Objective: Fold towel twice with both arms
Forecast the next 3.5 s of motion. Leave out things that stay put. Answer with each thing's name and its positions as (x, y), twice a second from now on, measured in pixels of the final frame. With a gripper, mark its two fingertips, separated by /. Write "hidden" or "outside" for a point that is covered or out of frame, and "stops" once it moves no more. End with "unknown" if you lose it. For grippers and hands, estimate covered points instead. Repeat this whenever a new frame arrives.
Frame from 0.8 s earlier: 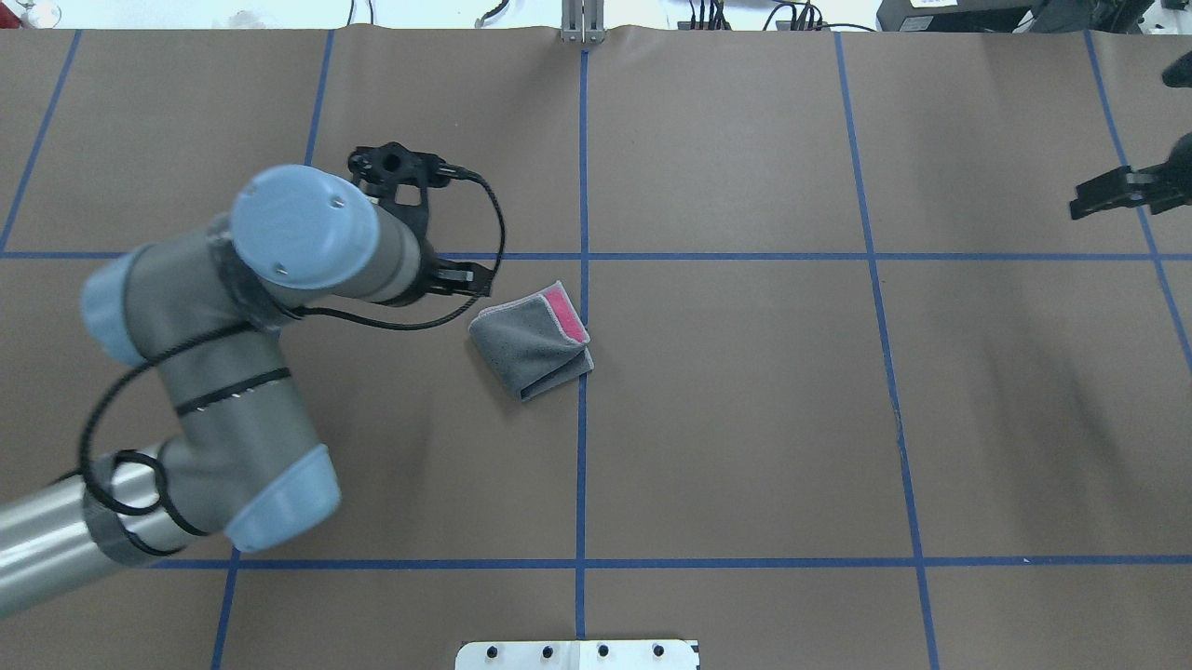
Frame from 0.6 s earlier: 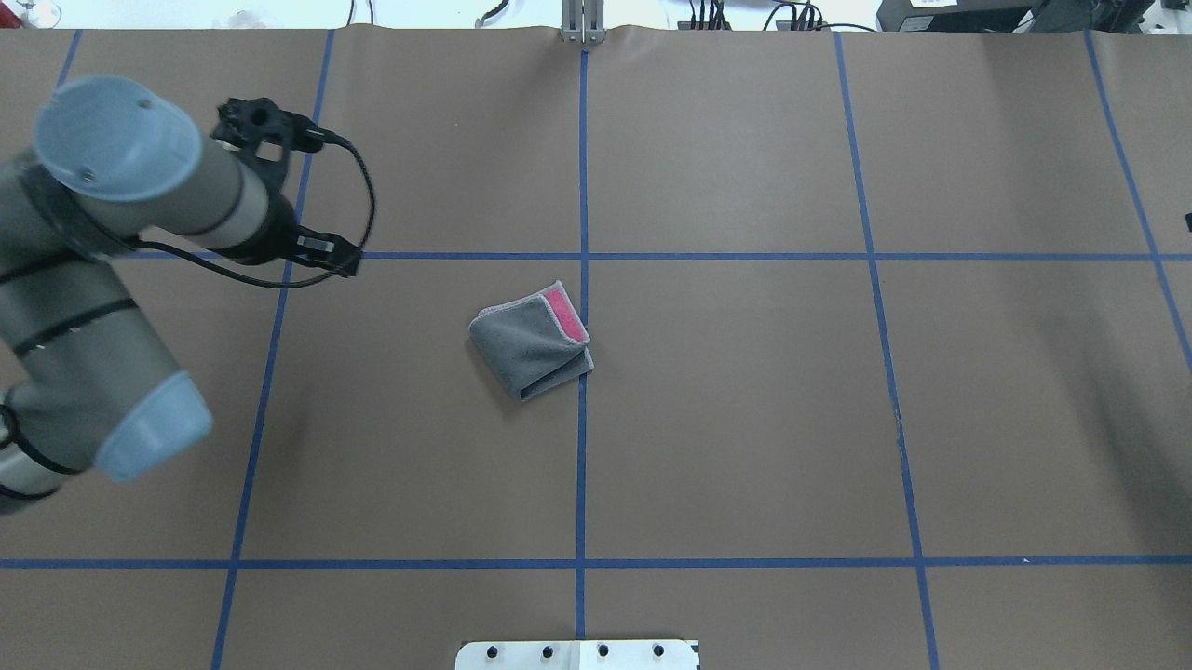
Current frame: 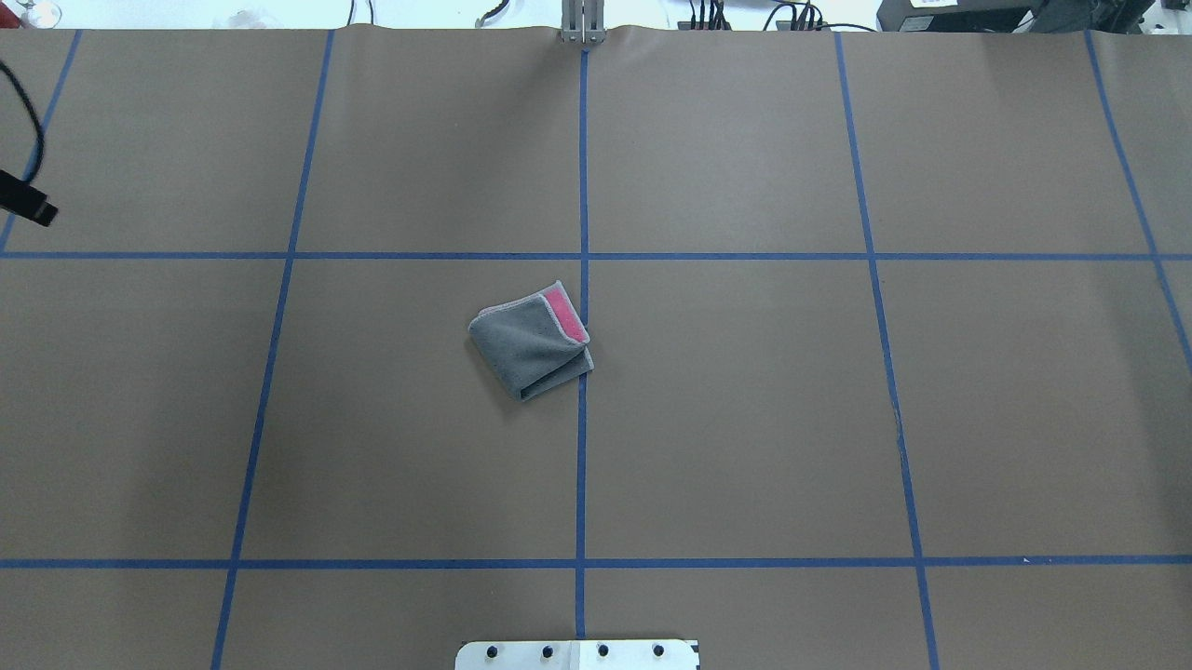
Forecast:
robot's left gripper: outside/(49, 221) outside outside outside stops

